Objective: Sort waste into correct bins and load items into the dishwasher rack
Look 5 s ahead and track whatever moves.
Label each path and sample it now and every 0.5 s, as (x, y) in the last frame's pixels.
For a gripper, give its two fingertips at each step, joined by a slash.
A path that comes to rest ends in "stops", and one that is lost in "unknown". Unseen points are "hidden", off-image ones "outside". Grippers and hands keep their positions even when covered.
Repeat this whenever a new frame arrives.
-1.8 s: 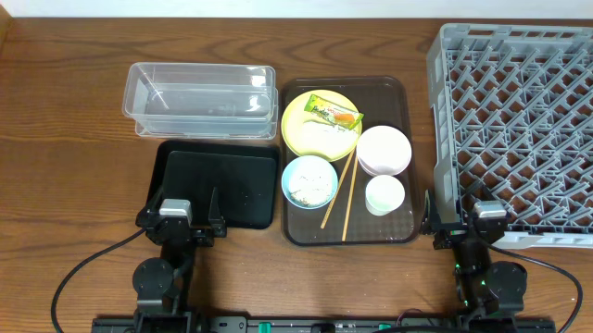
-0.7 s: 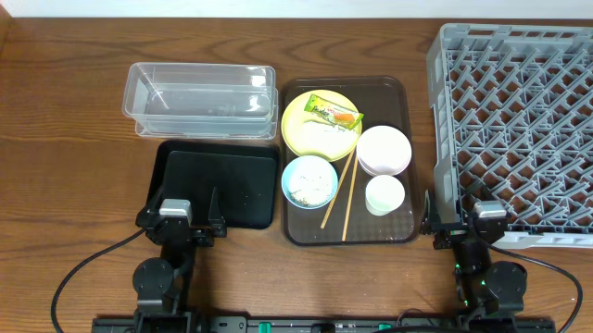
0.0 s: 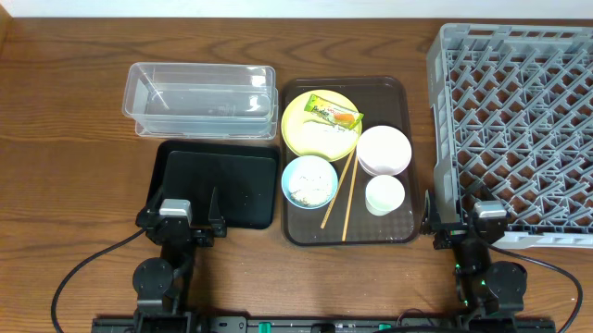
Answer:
white crumpled napkin: (326, 136) (326, 136) (326, 136) (326, 136) (326, 136) (326, 136) (328, 136) (333, 124) (303, 95) (258, 95) (250, 102)
left gripper: (159, 189)/(215, 188) (159, 194)/(219, 193) (193, 175)/(220, 193) (222, 154)/(223, 188) (261, 129)/(258, 162) (315, 113)/(306, 144) (337, 126)/(323, 152) (330, 120)/(320, 137) (293, 93)/(290, 101) (280, 79)/(279, 97) (323, 90)/(328, 115)
right gripper: (428, 191)/(484, 189) (432, 191)/(488, 190) (433, 195)/(459, 176) (433, 198)/(435, 166) stops

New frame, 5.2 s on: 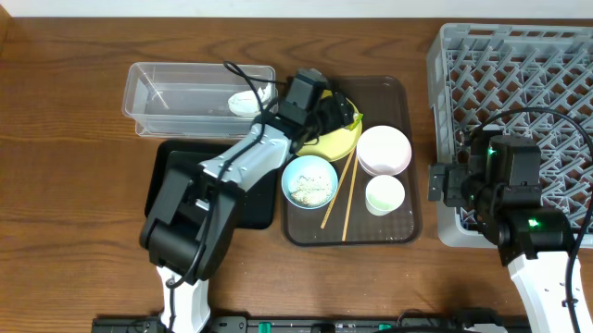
green snack wrapper: (333, 114) (333, 114) (334, 113) (336, 113) (338, 112) (344, 115) (270, 66) (232, 121) stops
left gripper: (343, 98)/(351, 123) (342, 100)/(355, 123) (341, 102)/(352, 123) (339, 105)/(348, 124) (338, 109)/(344, 124) (339, 110)/(342, 118) (264, 70)/(267, 78) (232, 81)/(213, 113) (311, 126)/(295, 159) (355, 156)/(342, 184) (346, 164)/(337, 178)

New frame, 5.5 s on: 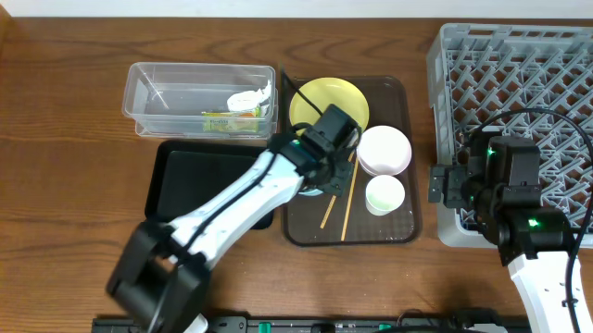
blue bowl: (310, 169) (262, 172) (241, 176) (239, 178) (233, 179) (230, 175) (257, 148) (304, 160) (315, 165) stops
rice food scraps: hidden (233, 182) (221, 191) (222, 196) (225, 196) stops
left gripper: (337, 171)/(331, 173) (274, 162)/(269, 168) (239, 155)/(235, 162) (231, 153)/(227, 160) (222, 153)/(219, 161) (219, 149)/(215, 157) (261, 132)/(258, 141) (330, 159)/(323, 162) (340, 166)/(333, 168) (353, 172)/(342, 176) (368, 186)/(360, 192)

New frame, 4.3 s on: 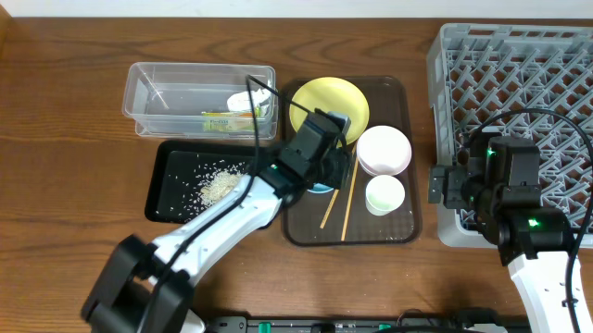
white cup: (385, 195) (380, 199) (371, 188) (347, 137) (353, 136) (366, 144) (369, 141) (443, 146) (514, 161) (533, 182) (521, 191)
left gripper: (347, 166)/(335, 169) (362, 180)/(353, 185) (366, 179)/(359, 186) (333, 133)/(329, 141) (335, 132)/(333, 140) (334, 142)/(331, 151) (317, 145)/(313, 154) (262, 137)/(264, 159) (223, 131)/(230, 163) stops
right gripper: (430, 201)/(432, 168) (430, 201)/(432, 168) (429, 198)/(431, 166) (388, 181)/(402, 153) (362, 171)/(376, 137) (364, 163)/(375, 129) (366, 155)/(380, 129) (437, 160)/(452, 132) (505, 171)/(520, 143) (520, 183)/(537, 159) (508, 179)/(513, 150)

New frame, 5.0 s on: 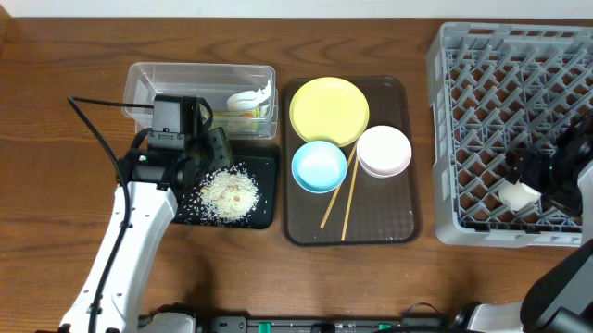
pink bowl: (384, 151) (384, 151) (383, 150) (383, 147) (404, 120) (475, 40) (504, 22) (495, 38) (480, 55) (464, 70) (462, 72)
right gripper: (508, 179)/(513, 150) (492, 144)/(499, 116) (424, 134)/(427, 114) (401, 145)/(408, 142) (414, 124)/(423, 128) (478, 47)/(488, 49) (503, 31)/(513, 34) (495, 42)/(505, 46) (478, 56)/(494, 60) (460, 70)/(484, 75) (429, 145)/(439, 123)

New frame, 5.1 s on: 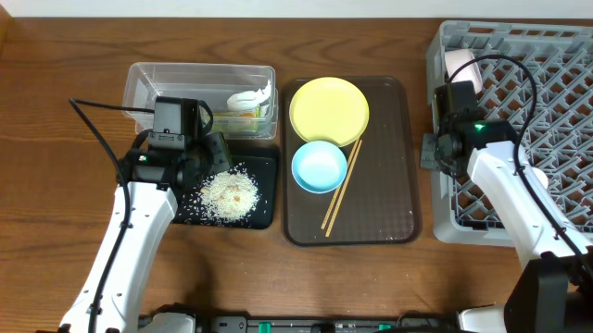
blue bowl: (319, 166) (319, 166) (319, 166) (319, 166) (319, 166) (319, 166) (319, 166) (319, 166) (319, 166) (320, 166) (342, 140)
left gripper: (221, 135)/(229, 167) (221, 135)/(229, 167) (221, 135)/(229, 167) (221, 135)/(229, 167) (221, 135)/(229, 167) (221, 135)/(229, 167) (221, 135)/(229, 167) (221, 135)/(229, 167) (215, 157)/(204, 180) (211, 169)/(189, 188) (209, 170)/(186, 190)
right gripper: (422, 166)/(425, 136) (419, 191)/(422, 163) (415, 169)/(419, 139) (427, 154)/(432, 124) (433, 163)/(440, 133) (434, 170)/(441, 140) (435, 174)/(441, 143) (436, 165)/(441, 135) (404, 154)/(406, 127) (360, 157)/(365, 146) (358, 140)/(366, 143)

